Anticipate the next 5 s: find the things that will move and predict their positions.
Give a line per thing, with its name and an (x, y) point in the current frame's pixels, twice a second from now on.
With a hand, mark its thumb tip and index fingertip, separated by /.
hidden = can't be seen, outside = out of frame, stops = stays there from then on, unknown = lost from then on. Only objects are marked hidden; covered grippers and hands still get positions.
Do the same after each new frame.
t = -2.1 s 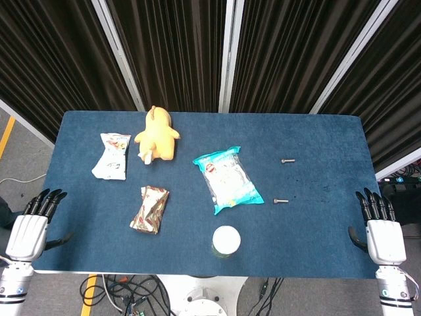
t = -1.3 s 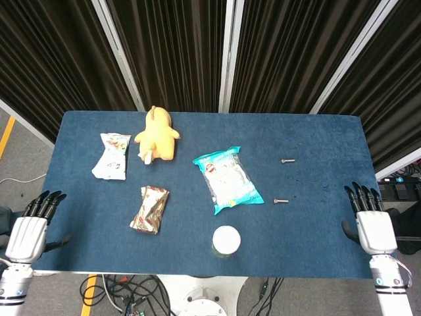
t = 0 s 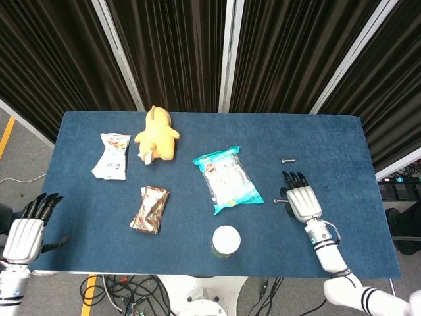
silver metal bolt: (281, 201) (282, 203) (287, 199) (290, 198) (293, 196) stops
right hand: (287, 203)/(283, 196) (287, 205)/(285, 199) (291, 201)/(289, 196) (293, 199)/(291, 194) (296, 198)/(294, 192) (298, 200)/(296, 194) (297, 200)/(295, 194) (302, 196)/(295, 176) (312, 181)/(307, 158) (307, 168)/(301, 153) (294, 165)/(291, 155)

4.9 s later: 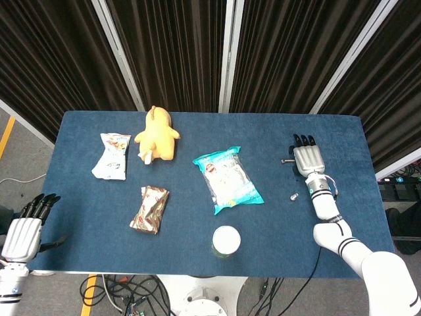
silver metal bolt: (288, 161) (288, 161) (288, 163) (288, 164) (289, 162) (292, 162) (296, 163) (301, 165) (301, 169) stops
right hand: (295, 165)/(291, 155) (293, 164)/(291, 158) (293, 165)/(291, 160) (294, 165)/(291, 160) (295, 163)/(293, 158) (297, 164)/(295, 159) (300, 165)/(297, 160) (305, 167)/(303, 161) (305, 169)/(303, 164) (305, 169)/(303, 164) (306, 171)/(298, 151)

